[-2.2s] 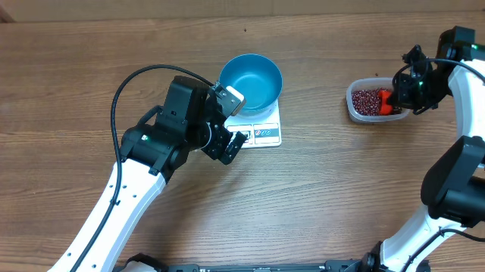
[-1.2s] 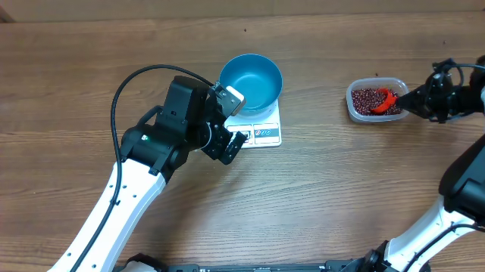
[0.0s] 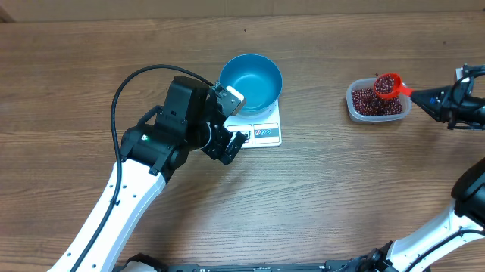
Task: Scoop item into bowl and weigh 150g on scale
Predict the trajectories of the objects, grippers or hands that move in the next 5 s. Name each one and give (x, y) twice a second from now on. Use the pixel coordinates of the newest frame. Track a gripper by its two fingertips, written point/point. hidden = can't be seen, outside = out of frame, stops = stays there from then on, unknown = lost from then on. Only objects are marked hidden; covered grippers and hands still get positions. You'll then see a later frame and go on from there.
red measuring scoop: (393, 87) (351, 82) (306, 77) (283, 74) (273, 73) (262, 71) (262, 68) (270, 65) (346, 62) (408, 75) (414, 89)
robot's right gripper: (410, 96)/(410, 96) (371, 85)/(371, 86) (324, 83)/(324, 83) (295, 81)/(295, 81) (277, 77)/(277, 77) (265, 77)/(265, 77) (263, 79)/(263, 79) (276, 73)/(276, 73) (358, 65)/(358, 65) (429, 81)/(430, 81) (419, 93)/(419, 93)

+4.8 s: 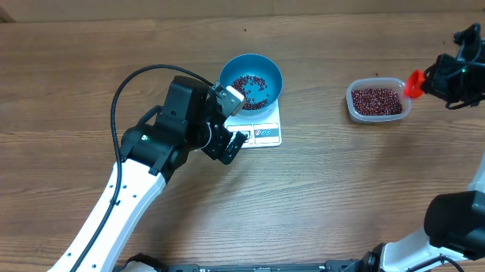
red measuring scoop: (418, 85) (410, 94) (400, 99) (389, 102) (377, 104) (382, 103) (395, 101) (401, 95) (371, 86) (333, 77) (290, 74)
robot's right gripper: (424, 88)/(424, 88) (415, 98)/(415, 98) (404, 100)/(404, 100) (390, 108)/(390, 108) (377, 109)/(377, 109) (384, 110)/(384, 110) (408, 109)/(408, 109) (414, 107)/(414, 107) (404, 98)/(404, 98) (356, 89)/(356, 90) (305, 81)/(305, 81)

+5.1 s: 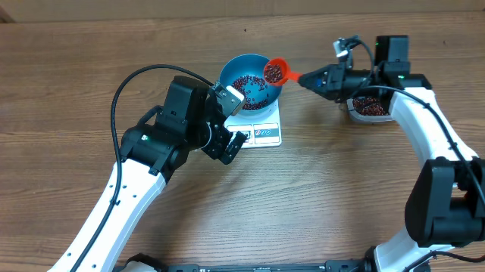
red measuring scoop: (281, 73) (264, 82) (263, 75) (266, 72) (266, 72) (285, 72) (315, 74) (345, 75) (381, 86) (386, 98) (388, 99)
robot's right gripper: (298, 82)/(298, 82) (275, 87)/(275, 87) (269, 87)/(269, 87) (271, 86)/(271, 85) (271, 85)/(271, 85) (276, 85)/(276, 85) (275, 82)/(275, 82) (341, 80)/(341, 80) (392, 94)/(392, 94) (389, 102)/(390, 102) (395, 99)/(395, 99)

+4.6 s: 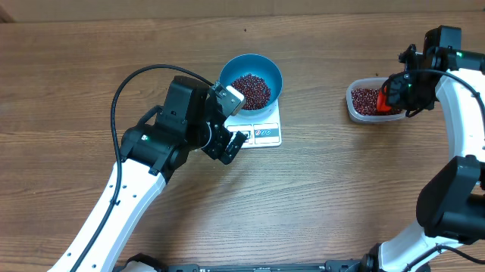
red measuring scoop: (385, 100) (388, 99) (377, 101) (375, 101) (391, 99) (390, 95) (387, 91) (379, 89) (349, 85) (298, 79) (268, 80)
robot's right gripper: (390, 102)/(390, 102) (394, 100)/(394, 100) (376, 104)/(376, 104) (376, 102)/(376, 102) (403, 104)/(403, 104) (403, 102)/(403, 102) (402, 99)/(402, 99) (400, 97)/(400, 97) (373, 92)/(373, 92) (316, 86)/(316, 86) (276, 89)/(276, 89)

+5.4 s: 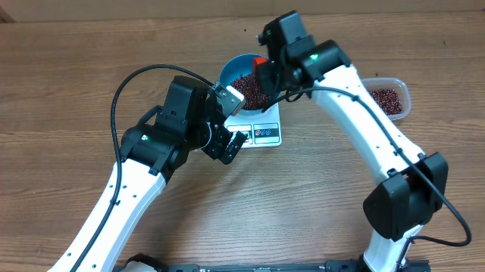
red measuring scoop: (263, 70) (261, 68) (275, 63) (332, 68) (374, 84) (408, 95) (405, 88) (388, 98) (373, 100) (371, 98) (385, 97)
robot's right gripper: (267, 79)/(268, 79) (267, 80)/(267, 80) (281, 72)/(281, 72) (345, 74)/(345, 74) (406, 89)/(406, 89) (415, 103)/(415, 103) (411, 93)/(411, 94) (393, 102)/(393, 102) (373, 101)/(373, 101) (377, 101)/(377, 101) (400, 102)/(400, 102)

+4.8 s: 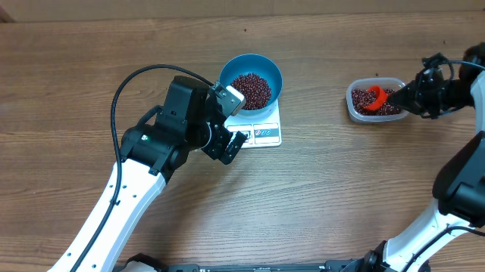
red measuring scoop: (378, 98) (395, 94) (393, 91) (392, 90) (390, 89) (368, 87) (319, 82) (282, 74) (267, 73) (260, 70) (271, 63)
robot's right gripper: (390, 101)/(390, 101) (411, 102)/(411, 102) (410, 99)/(410, 100) (409, 99)/(409, 99) (408, 99)/(408, 99) (390, 97)/(390, 97) (335, 88)/(335, 88) (296, 76)/(296, 76) (274, 80)/(274, 80) (267, 78)/(267, 78) (278, 70)/(278, 70)

